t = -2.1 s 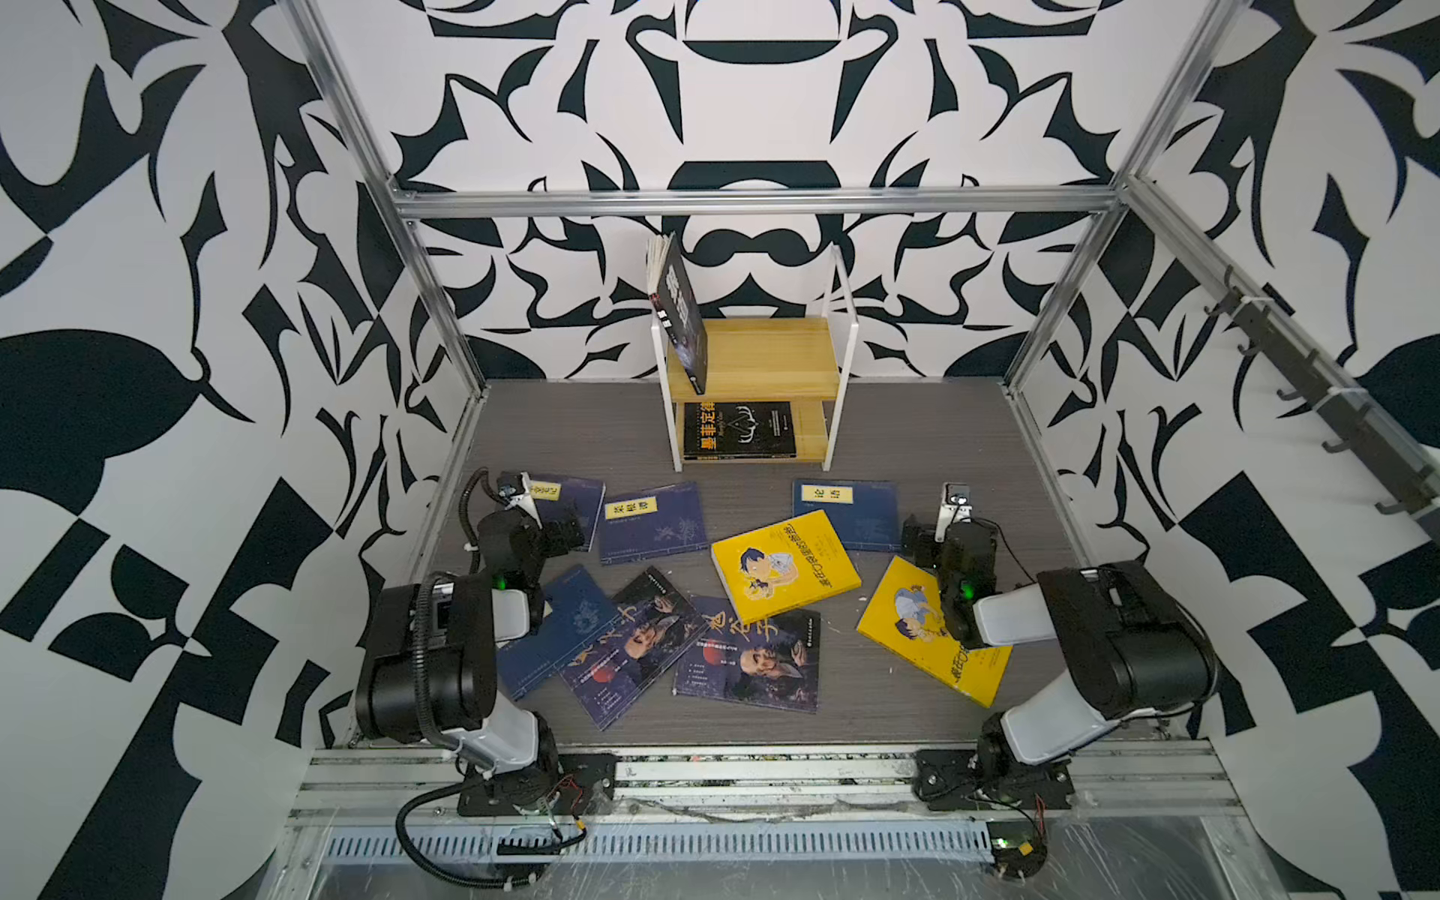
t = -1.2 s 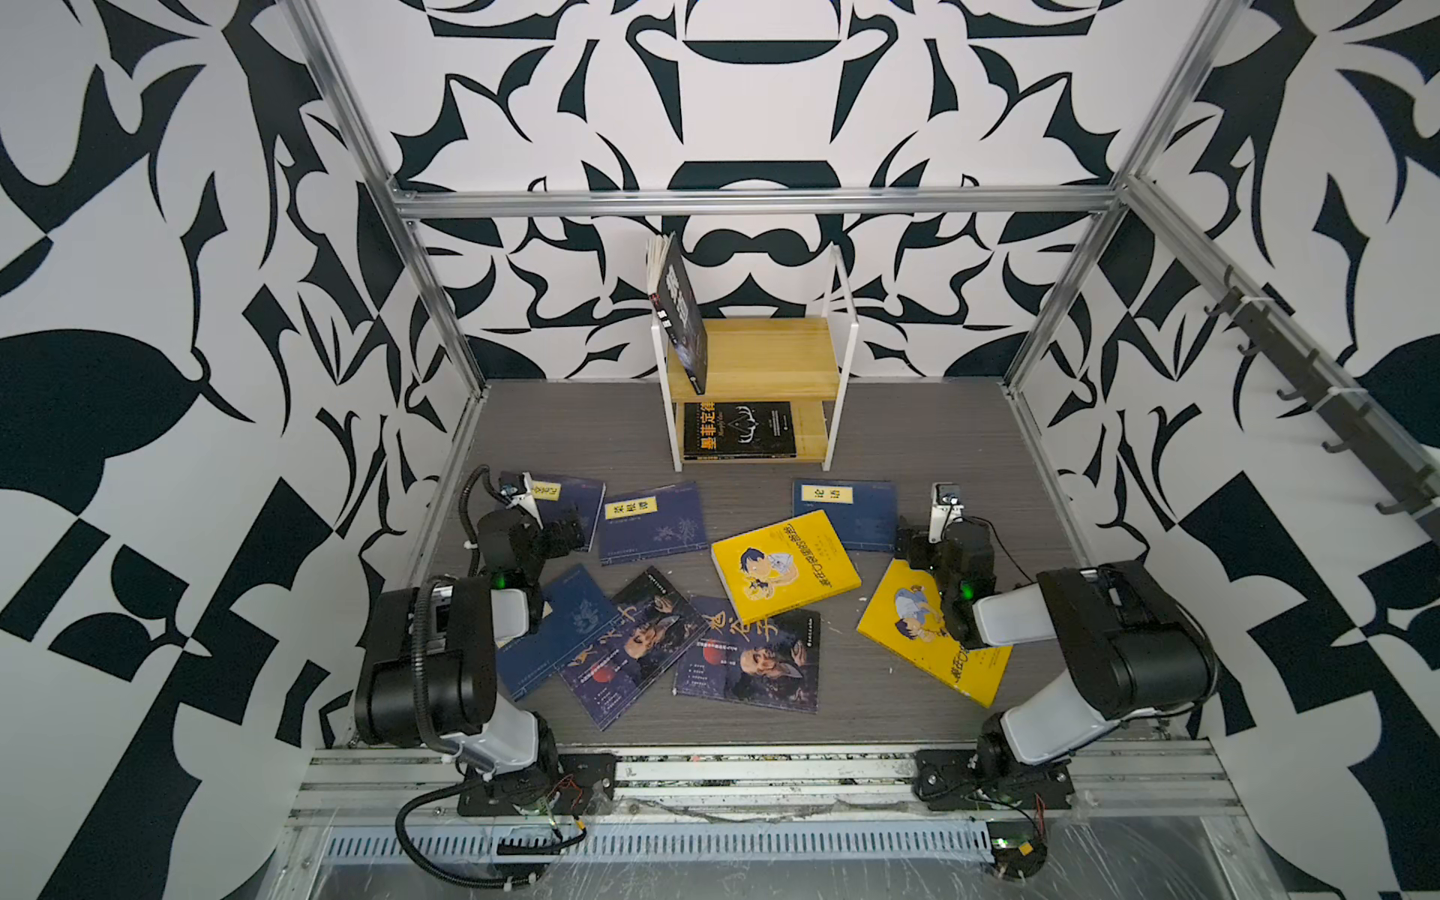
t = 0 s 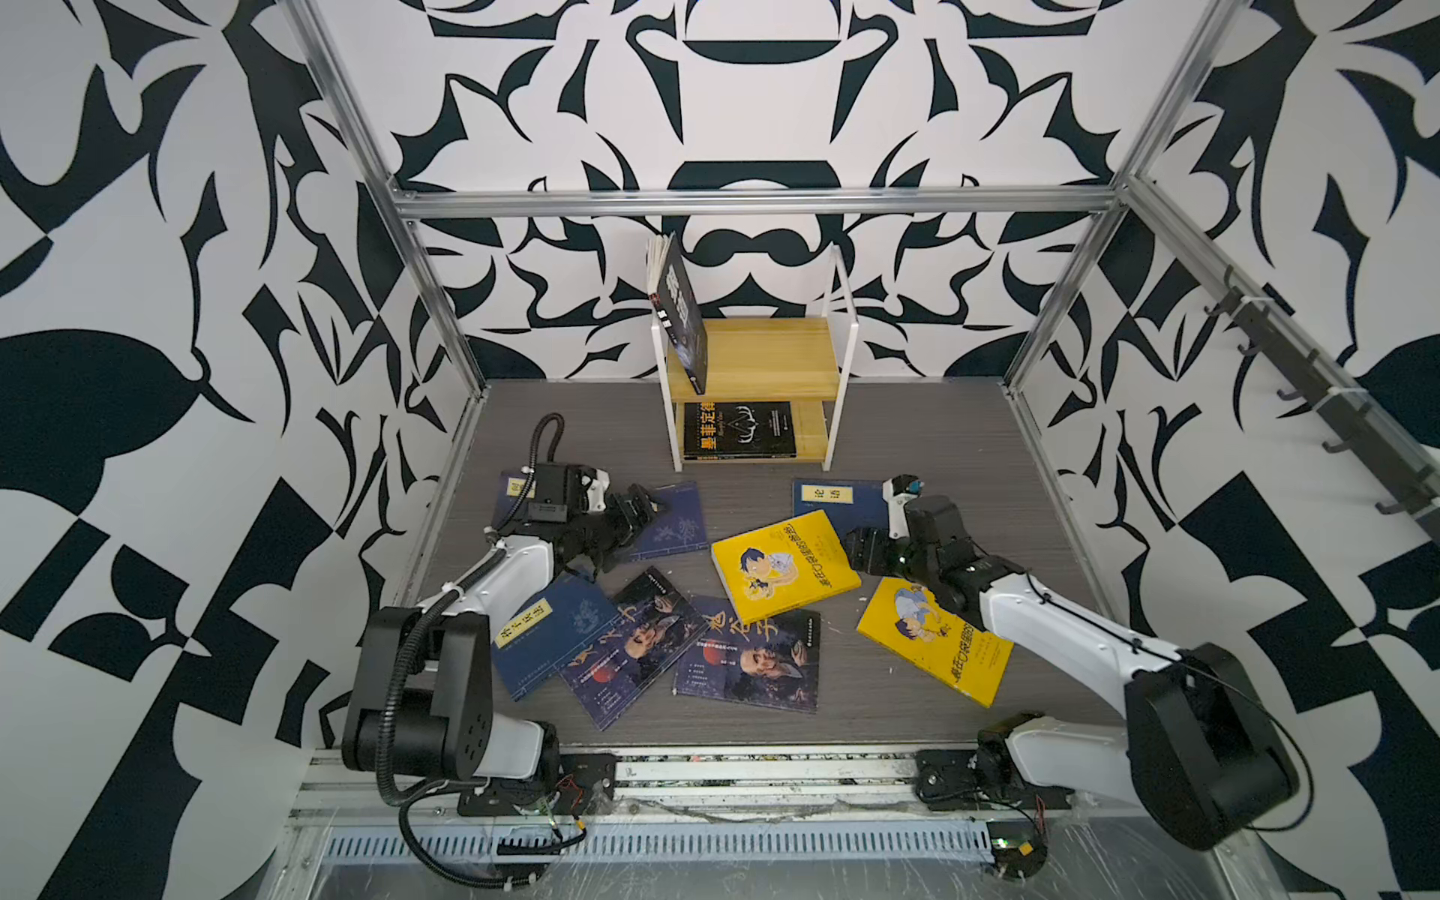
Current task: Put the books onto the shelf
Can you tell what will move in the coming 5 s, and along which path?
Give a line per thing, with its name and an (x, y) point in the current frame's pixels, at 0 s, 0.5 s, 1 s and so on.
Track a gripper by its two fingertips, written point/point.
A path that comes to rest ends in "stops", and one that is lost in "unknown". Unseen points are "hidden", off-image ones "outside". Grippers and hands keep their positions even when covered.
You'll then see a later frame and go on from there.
robot's left gripper: (640, 541)/(671, 508) (673, 561)/(703, 530) (700, 567)/(729, 540) (703, 564)/(726, 541) (712, 539)/(720, 531) (717, 537)/(720, 533) stops
robot's right gripper: (843, 538)/(879, 542) (827, 563)/(858, 571) (801, 564)/(830, 569) (796, 566)/(824, 571) (795, 565)/(823, 570) (800, 564)/(832, 568) (846, 560)/(886, 555) (847, 569)/(885, 549) (802, 586)/(826, 548) (778, 596)/(794, 554) (773, 579)/(783, 553)

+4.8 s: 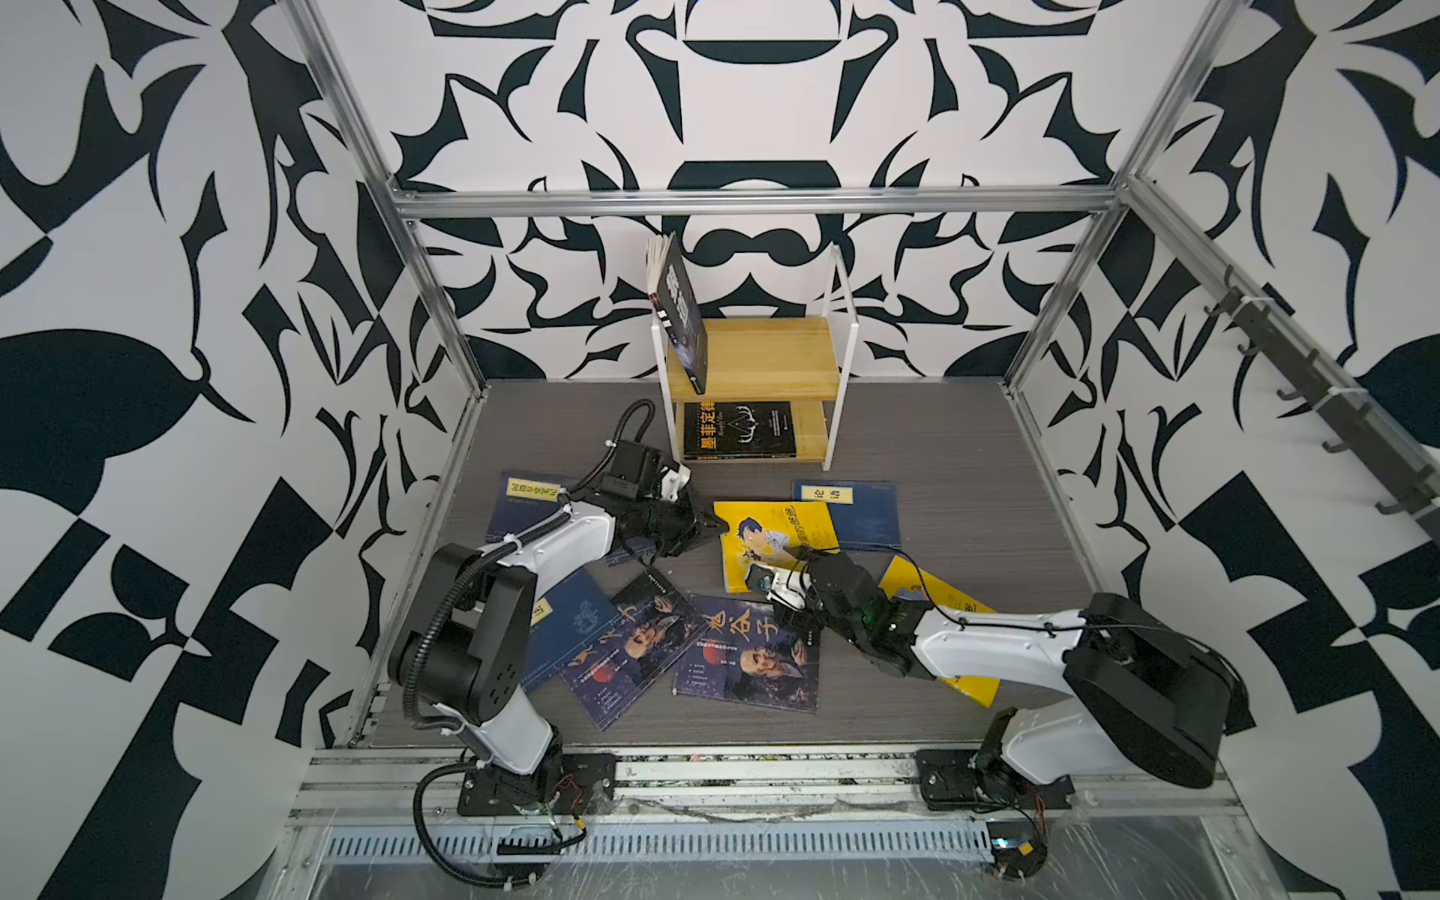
yellow book: (778, 547) (770, 535) (765, 526) (772, 495) (781, 500) (769, 418) (757, 337) (741, 290) (721, 297) (709, 302) (705, 306)
robot's left gripper: (723, 530)/(725, 527) (719, 524)/(722, 521) (679, 504)/(700, 488) (566, 465)/(618, 454) (517, 504)/(566, 485) (519, 499)/(572, 485) (538, 506)/(590, 496) (547, 507)/(600, 500) (557, 506)/(610, 504) stops
robot's right gripper: (771, 587)/(785, 549) (776, 565)/(776, 564) (788, 556)/(789, 555) (802, 532)/(803, 531) (800, 520)/(801, 518) (783, 394)/(785, 393) (766, 310)/(768, 310) (732, 318)/(733, 318) (709, 322)/(710, 322) (702, 326)/(708, 324) (686, 325)/(701, 320)

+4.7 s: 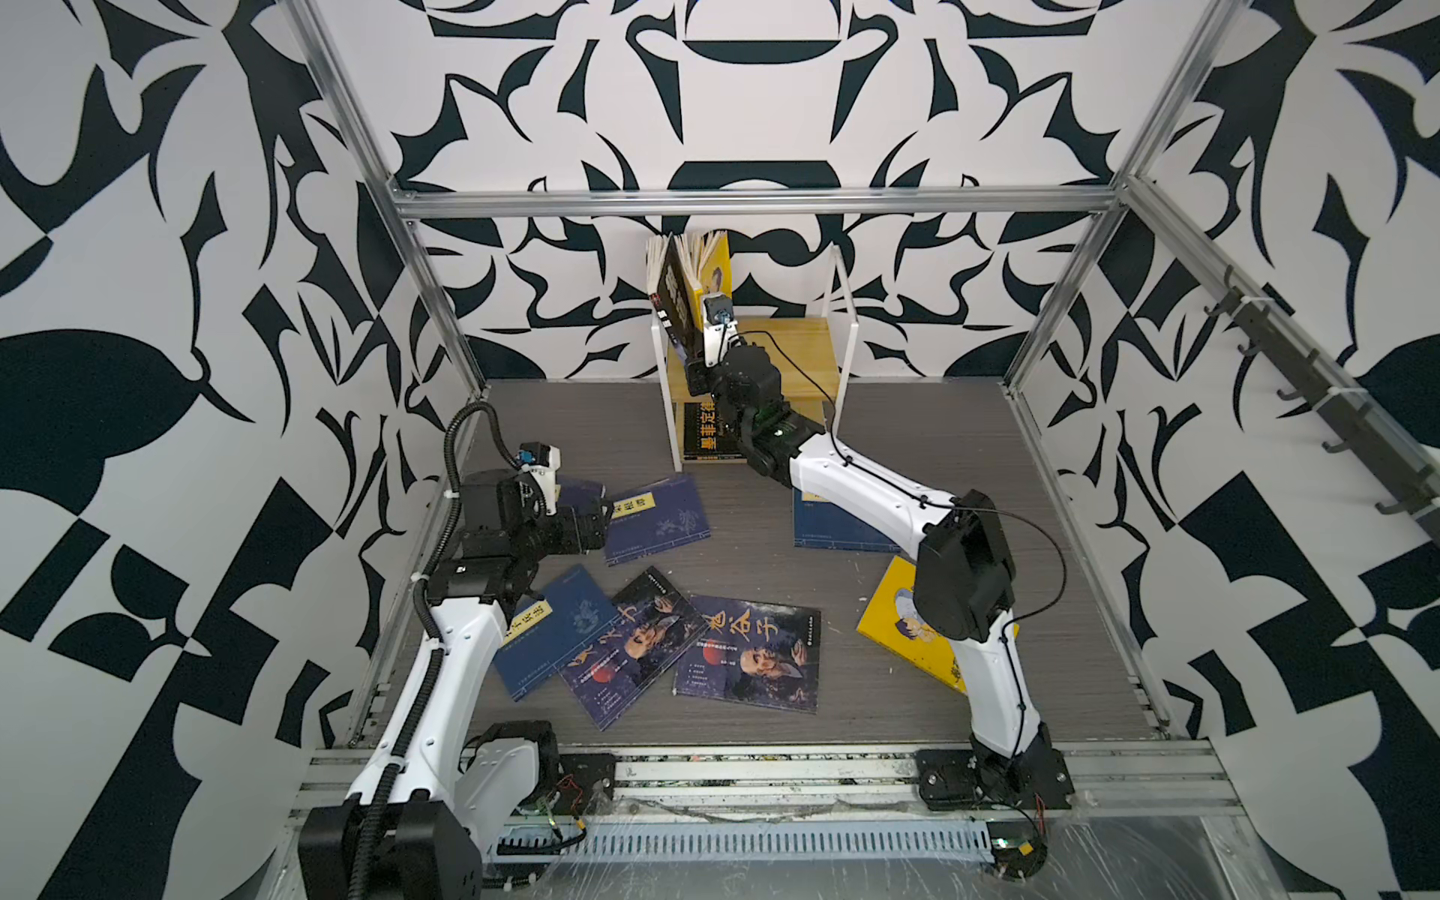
blue book with yellow label: (551, 630) (551, 630) (551, 630) (551, 630) (551, 630) (551, 630) (551, 630) (551, 630) (556, 628) (565, 614) (585, 603)
robot's left gripper: (557, 507)/(611, 505) (555, 508)/(609, 506) (552, 508)/(607, 505) (540, 508)/(595, 500) (489, 523)/(539, 489) (494, 609)/(523, 552) (486, 650)/(512, 590) (468, 670)/(500, 611) (497, 660)/(526, 603) (507, 642)/(535, 587) (517, 608)/(550, 558)
robot's right gripper: (693, 329)/(705, 326) (685, 322)/(704, 314) (698, 324)/(714, 316) (733, 345)/(745, 341) (697, 455)/(723, 448) (647, 527)/(671, 529) (600, 561)/(617, 564) (591, 569)/(610, 572) (582, 577)/(600, 580) (586, 576)/(593, 578) (612, 554)/(613, 554)

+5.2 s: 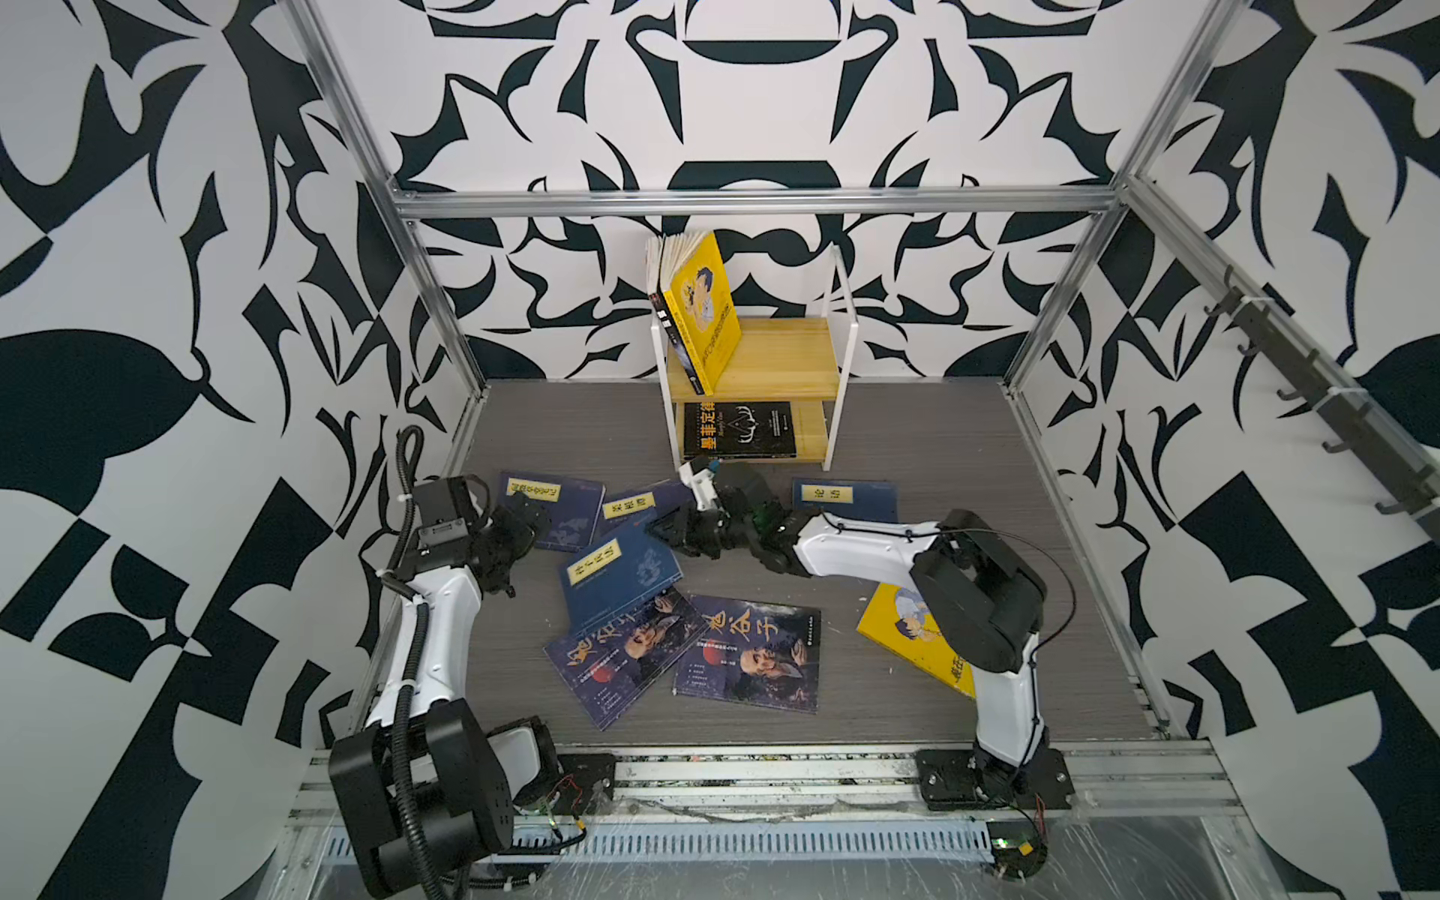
blue book with yellow label: (621, 574) (686, 531) (691, 497) (680, 497) (674, 496) (670, 495) (667, 495) (665, 495) stops
robot's left gripper: (511, 557)/(547, 512) (557, 508)/(584, 473) (597, 492)/(618, 468) (618, 485)/(631, 469) (614, 492)/(636, 467) (603, 497)/(630, 473) (603, 492)/(621, 473) (615, 477)/(616, 475) stops
robot's right gripper: (649, 533)/(650, 534) (723, 507)/(723, 507) (737, 478)/(737, 479) (726, 481)/(726, 481) (718, 478)/(718, 479) (716, 472)/(716, 472) (712, 475)/(712, 476) (711, 475)/(711, 476) (740, 487)/(745, 497) (724, 503)/(749, 495) (671, 557)/(698, 518)

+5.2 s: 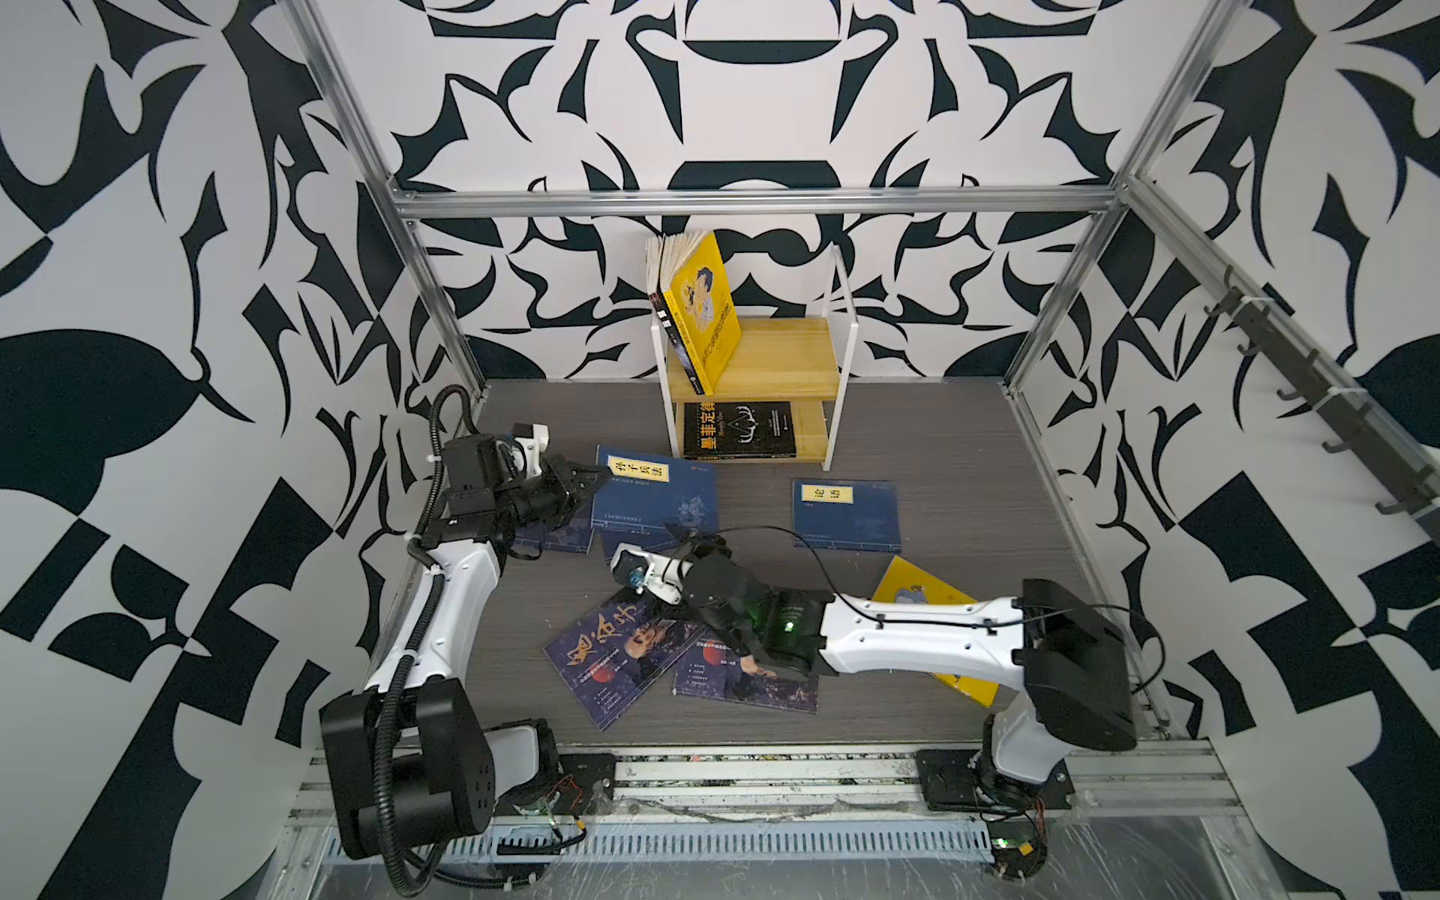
blue book with yellow label: (655, 493) (655, 493) (655, 500) (709, 490) (750, 474) (744, 460) (738, 447) (738, 436) stops
robot's left gripper: (607, 475)/(608, 473) (609, 475)/(610, 473) (609, 481)/(615, 470) (596, 483)/(621, 453) (557, 487)/(600, 465) (530, 474)/(586, 469) (539, 476)/(595, 474) stops
robot's right gripper: (645, 565)/(665, 523) (643, 530)/(657, 499) (658, 512)/(658, 511) (713, 498)/(713, 497) (756, 473)/(756, 472) (742, 461)/(742, 460) (736, 447)/(736, 446) (737, 451)/(737, 449) (743, 471)/(743, 454) (742, 463)/(743, 441) (750, 479)/(751, 452)

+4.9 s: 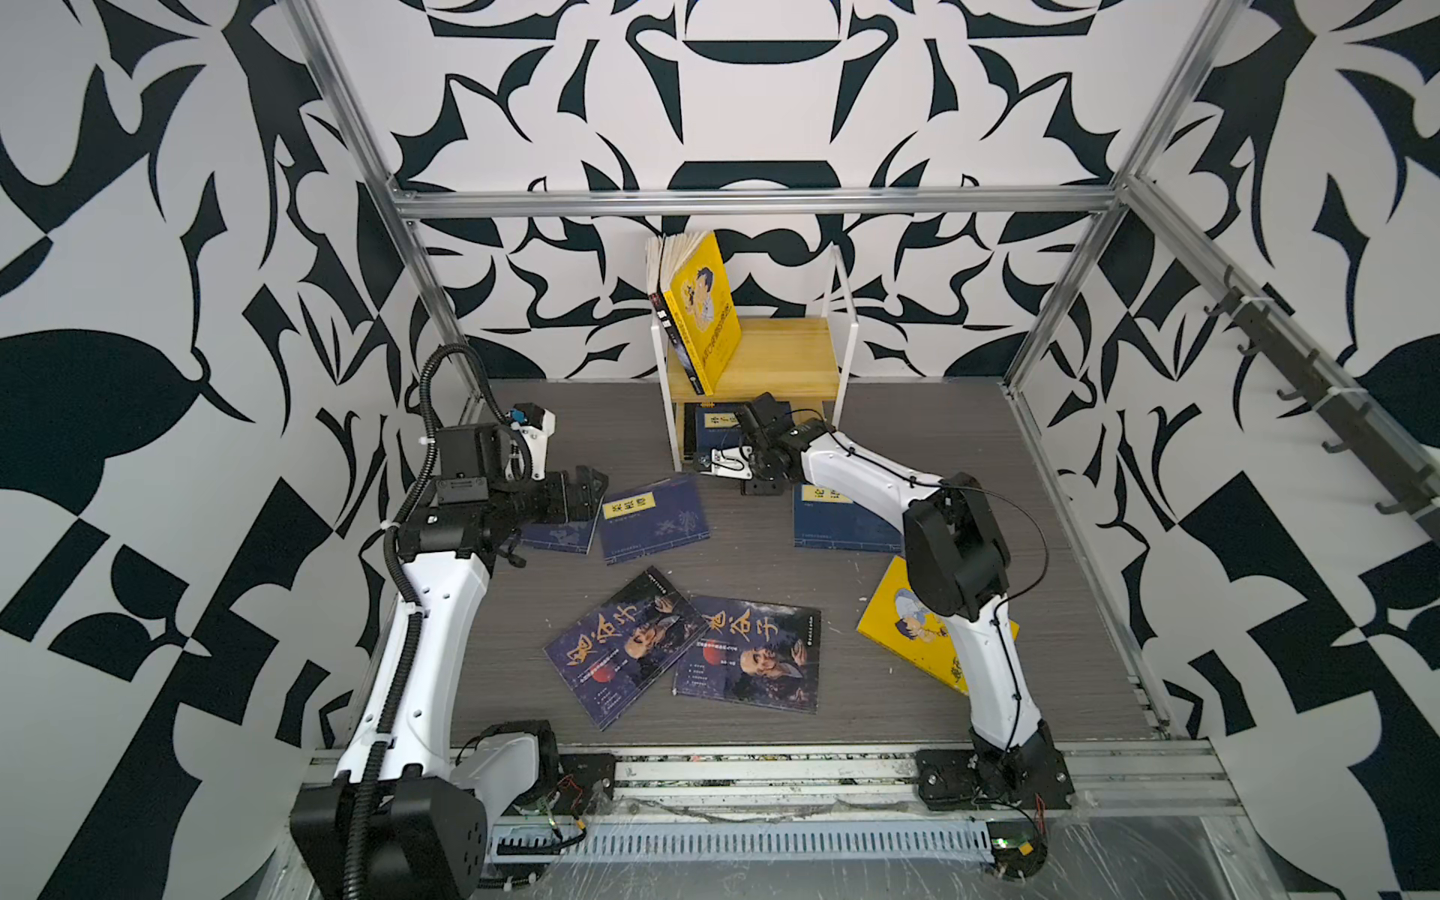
robot's left gripper: (548, 481)/(604, 481) (549, 481)/(604, 480) (549, 481)/(604, 480) (550, 481)/(604, 481) (549, 481)/(603, 480) (548, 481)/(603, 480) (548, 483)/(603, 481) (544, 483)/(599, 481) (506, 484)/(565, 482) (462, 494)/(519, 490) (448, 486)/(488, 478)
robot's right gripper: (748, 484)/(748, 455) (760, 472)/(761, 450) (758, 465)/(759, 452) (752, 457)/(753, 448) (760, 467)/(761, 447) (774, 452)/(775, 439) (774, 450)/(776, 438) (755, 469)/(759, 449) (707, 524)/(721, 504) (650, 531)/(671, 526) (605, 521)/(620, 529)

